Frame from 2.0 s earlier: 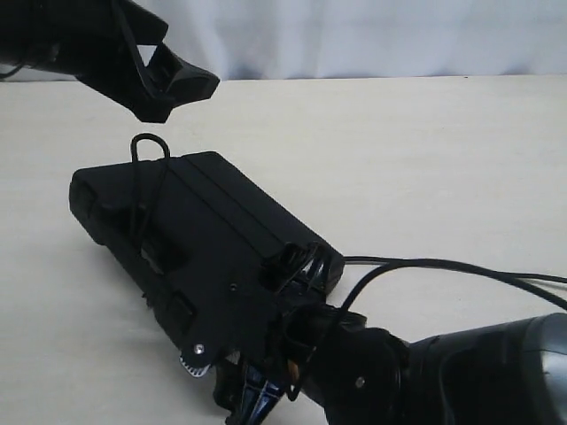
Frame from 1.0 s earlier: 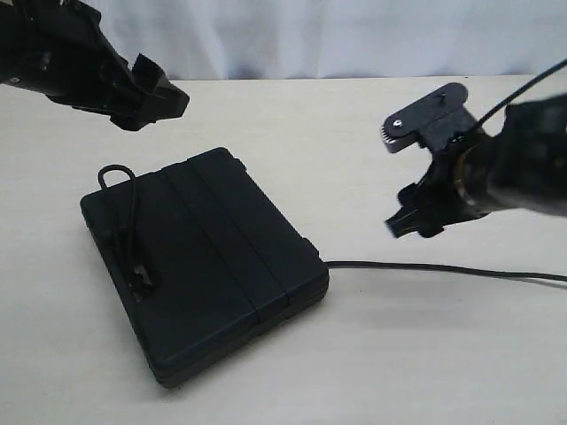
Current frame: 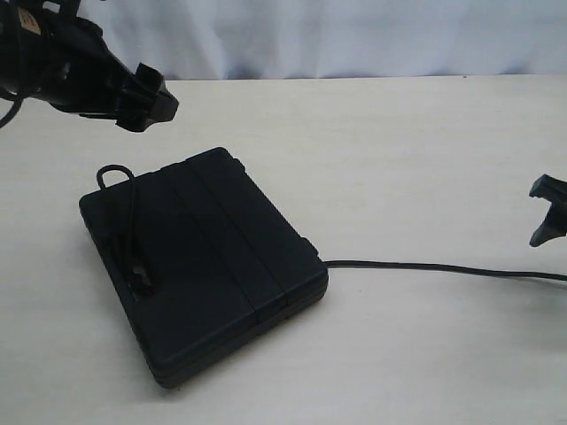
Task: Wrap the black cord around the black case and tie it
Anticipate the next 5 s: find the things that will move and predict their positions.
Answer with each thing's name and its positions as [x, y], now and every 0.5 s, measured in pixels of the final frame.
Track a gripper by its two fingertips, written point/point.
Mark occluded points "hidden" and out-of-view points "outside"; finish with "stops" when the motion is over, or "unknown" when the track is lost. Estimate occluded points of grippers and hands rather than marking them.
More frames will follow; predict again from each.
black plastic case: [202, 262] [202, 262] [202, 262] [202, 262] [202, 262] [202, 262] [202, 262] [202, 262] [202, 262] [210, 262] [214, 262]
black cord: [324, 257] [324, 257] [324, 257] [324, 257] [324, 257] [324, 256] [324, 258] [324, 259] [324, 260] [323, 233] [315, 215]
left gripper: [177, 104]/[172, 118] [178, 102]/[172, 116] [178, 100]/[173, 115] [180, 102]/[174, 116] [186, 99]/[181, 115] [189, 95]/[184, 111] [189, 94]/[184, 110] [189, 94]/[184, 110] [189, 94]/[184, 110] [161, 115]/[155, 130] [152, 148]/[144, 162]
right gripper: [532, 243]/[563, 236] outside outside [538, 248]/[565, 243] [538, 258]/[565, 257] [536, 266]/[565, 273] [549, 272]/[565, 281] [547, 272]/[562, 282] [548, 270]/[555, 276] [517, 193]/[524, 200] [470, 149]/[476, 158]

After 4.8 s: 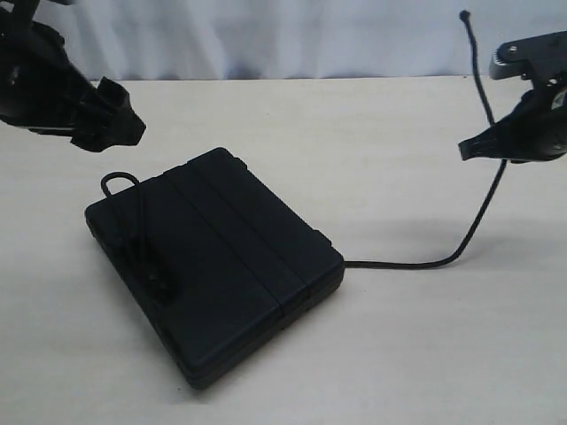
black plastic case: [214, 262] [214, 262] [214, 262] [214, 262] [214, 262] [217, 254] [225, 235] [226, 235] [238, 235] stops
black cord: [322, 216] [305, 213] [305, 213] [305, 213] [305, 213] [300, 213] [289, 213] [289, 230] [296, 235] stops
left gripper: [144, 127]/[137, 143] [163, 179]/[154, 192] [167, 192]/[158, 205] [164, 198]/[154, 210] [160, 209]/[148, 216] [161, 204]/[150, 209] [168, 187]/[159, 192] [174, 170]/[169, 177] [187, 155]/[185, 162] [189, 172]/[187, 180] [189, 172]/[186, 179]
right gripper: [499, 147]/[505, 155] [426, 153]/[431, 163] [426, 153]/[431, 163] [426, 153]/[431, 163] [426, 153]/[431, 163] [409, 162]/[413, 172] [366, 183]/[369, 193] [366, 217]/[369, 226] [370, 228]/[371, 240] [370, 226]/[363, 250] [360, 219]/[346, 243]

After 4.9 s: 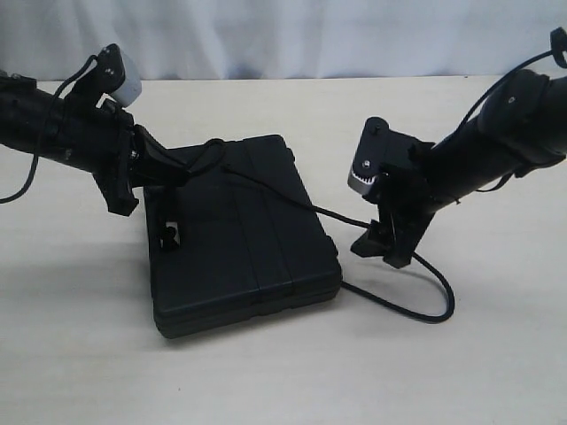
black cord: [298, 236] [298, 234] [298, 233] [297, 231] [293, 224] [289, 218] [287, 214] [286, 214] [284, 213] [280, 210] [274, 207]
left gripper: [189, 172]/[186, 179] [189, 171]/[186, 178] [189, 171]/[186, 178] [188, 170]/[186, 177] [187, 164]/[185, 172] [185, 158]/[183, 166] [184, 155]/[183, 163] [184, 155]/[183, 163] [190, 156]/[188, 164] [197, 156]/[195, 164] [196, 154]/[194, 162]
right gripper: [371, 223]/[353, 250] [317, 204]/[318, 215] [310, 201]/[314, 210] [312, 201]/[317, 210] [306, 191]/[310, 200] [300, 182]/[303, 191] [296, 176]/[300, 185] [297, 175]/[300, 184] [291, 173]/[294, 182] [276, 171]/[279, 179] [259, 168]/[262, 176]

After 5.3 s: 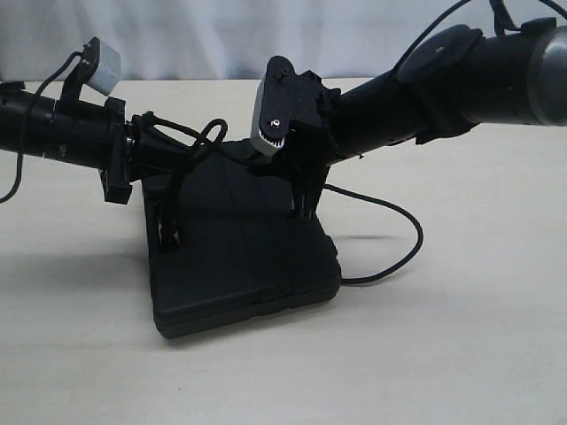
black plastic case: [238, 235] [238, 235] [238, 235] [238, 235] [238, 235] [238, 235] [238, 235] [215, 229] [176, 219] [154, 214] [158, 215]
black cord: [269, 204] [268, 202] [268, 202] [268, 202] [268, 201] [263, 198] [248, 186] [218, 171] [183, 158] [165, 153] [174, 158]
left gripper: [195, 154]/[193, 163] [192, 135]/[199, 182] [152, 104]/[169, 142] [168, 107]/[183, 138] [179, 115]/[186, 133] [176, 106]/[175, 115] [161, 59]/[160, 69] outside outside outside outside
right gripper: [247, 162]/[250, 171] [245, 162]/[248, 171] [245, 162]/[247, 171] [245, 162]/[247, 171] [244, 162]/[247, 171] [252, 154]/[239, 172] [260, 123]/[232, 144] [279, 111]/[255, 126] [308, 119]/[297, 130] [323, 123]/[321, 133] [314, 121]/[316, 133]

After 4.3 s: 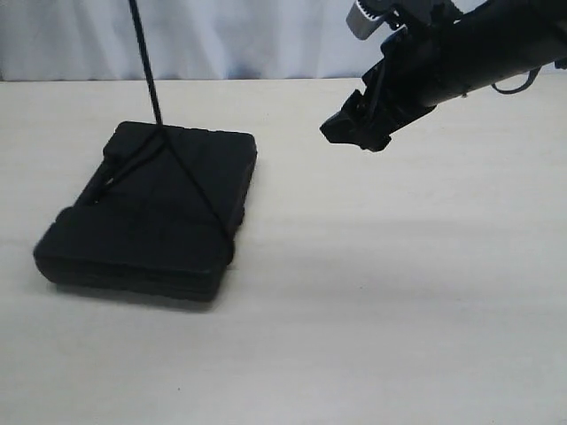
black cord: [161, 151] [170, 156] [179, 161] [186, 161] [190, 159] [194, 171] [198, 193] [200, 207] [183, 221] stops
left gripper: outside outside outside outside outside outside [320, 220]/[322, 235] [352, 282]/[353, 304] [361, 301]/[376, 337] [307, 159]/[300, 176] [117, 31]/[111, 49]
right gripper: [326, 124]/[322, 133] [318, 122]/[318, 133] [309, 120]/[314, 133] [305, 121]/[311, 135] [305, 127]/[311, 141] [331, 130]/[338, 143] [375, 123]/[381, 135] [368, 119]/[374, 133] [363, 120]/[369, 134] [394, 91]/[401, 108] [480, 87]/[483, 103]

